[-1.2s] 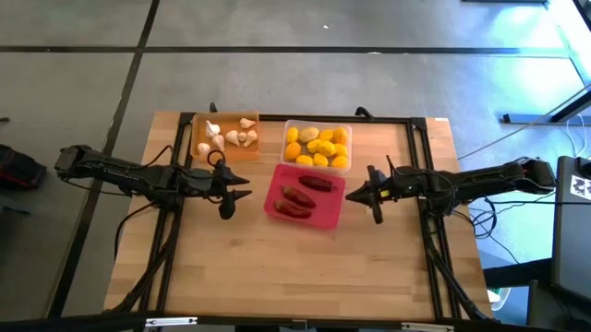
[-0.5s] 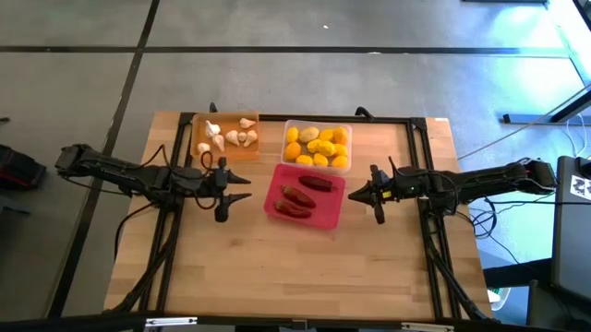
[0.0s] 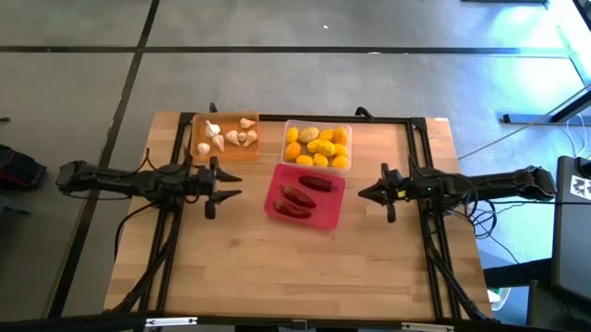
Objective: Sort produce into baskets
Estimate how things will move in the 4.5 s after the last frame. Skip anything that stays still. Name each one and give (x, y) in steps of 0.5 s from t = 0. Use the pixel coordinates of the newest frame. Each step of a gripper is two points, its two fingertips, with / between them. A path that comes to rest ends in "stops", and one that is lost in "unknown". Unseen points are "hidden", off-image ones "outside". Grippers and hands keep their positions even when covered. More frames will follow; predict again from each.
robot's right gripper: (358, 194)/(358, 194) (368, 189)/(368, 189) stops

